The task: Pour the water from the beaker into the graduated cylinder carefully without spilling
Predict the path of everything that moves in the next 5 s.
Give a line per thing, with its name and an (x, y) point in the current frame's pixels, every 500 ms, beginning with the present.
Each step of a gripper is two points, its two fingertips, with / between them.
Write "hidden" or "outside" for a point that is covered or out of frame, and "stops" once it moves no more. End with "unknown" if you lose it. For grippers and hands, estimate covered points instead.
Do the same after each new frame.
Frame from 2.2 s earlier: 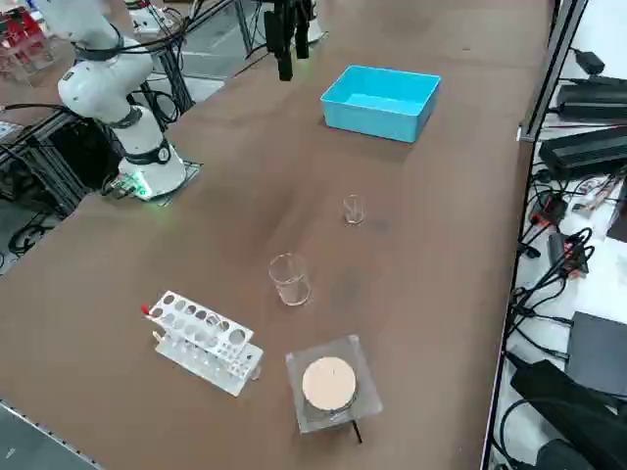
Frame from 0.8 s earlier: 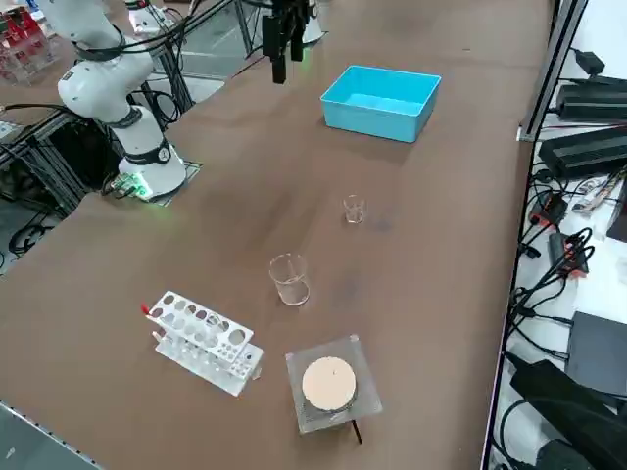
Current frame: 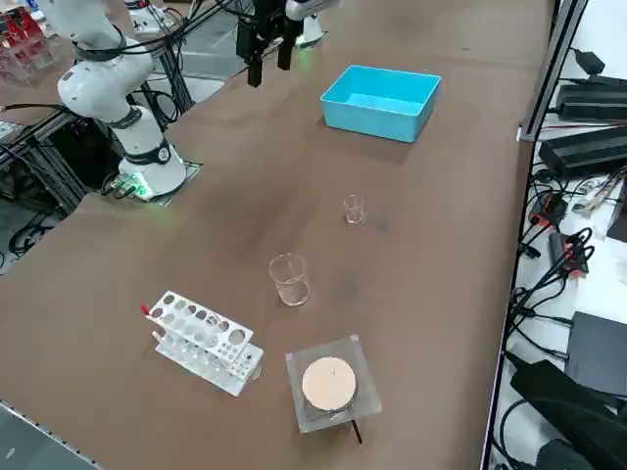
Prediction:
gripper: (254, 85)/(283, 69) (267, 82)/(303, 81) (297, 93)/(330, 101) (322, 125)/(354, 135) (330, 166)/(361, 174) (332, 186)/(364, 192) (337, 203)/(369, 208) (339, 205)/(372, 210) (333, 212)/(365, 219) (335, 216)/(360, 221) (339, 214)/(360, 218)

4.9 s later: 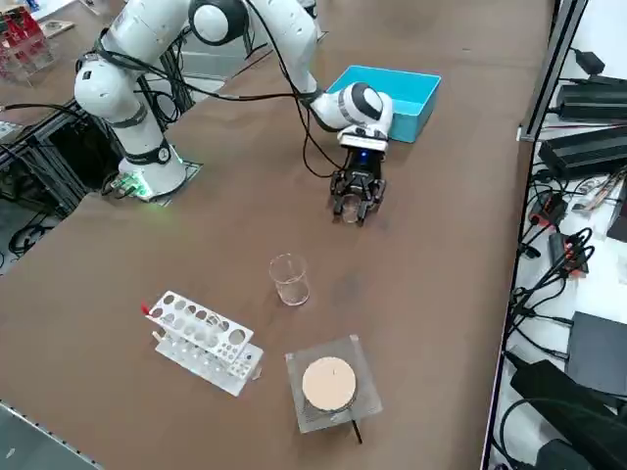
small clear beaker: (351, 208) (358, 190) (341, 198) (326, 206) (313, 214) (302, 223) (292, 231) (288, 234) (288, 236) (287, 237) (303, 220)
gripper: (338, 215)/(359, 219) (341, 201)/(363, 207) (326, 198)/(350, 209) (303, 213)/(329, 225) (294, 219)/(320, 230) (288, 225)/(314, 233) (275, 237)/(302, 241) (274, 238)/(300, 240) (272, 240)/(298, 242) (273, 240)/(299, 241) (278, 235)/(306, 235)

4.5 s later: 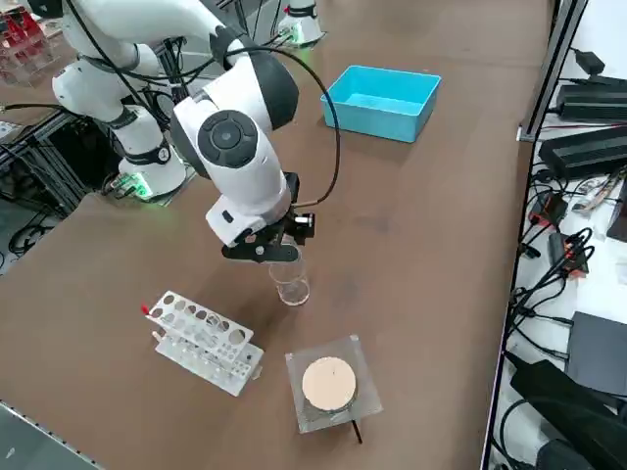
small clear beaker: (287, 237) (303, 220) (320, 204) (336, 187) (344, 187) (352, 186) (357, 189) (357, 195) (357, 201) stops
gripper: (273, 240)/(299, 241) (278, 235)/(306, 235) (296, 219)/(323, 223) (319, 198)/(345, 205) (330, 194)/(354, 201) (342, 195)/(365, 199) (342, 209)/(364, 212) (339, 212)/(368, 214) (343, 203)/(377, 205) (351, 171)/(385, 174) (351, 145)/(385, 150)

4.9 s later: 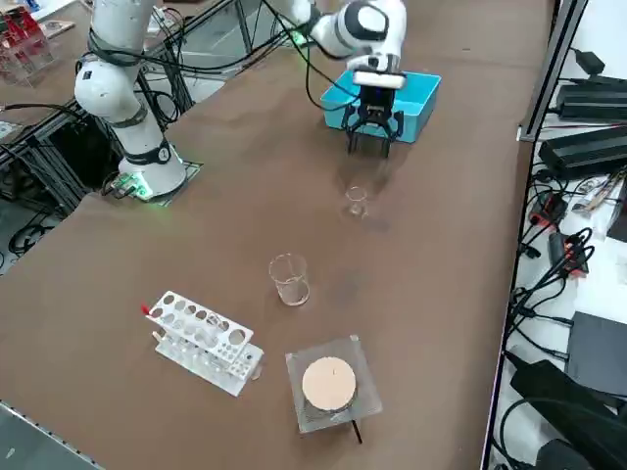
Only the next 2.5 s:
gripper: (351, 154)/(385, 158) (347, 126)/(382, 131) (325, 110)/(360, 112) (303, 95)/(335, 86) (286, 87)/(310, 65) (287, 72)/(307, 49)

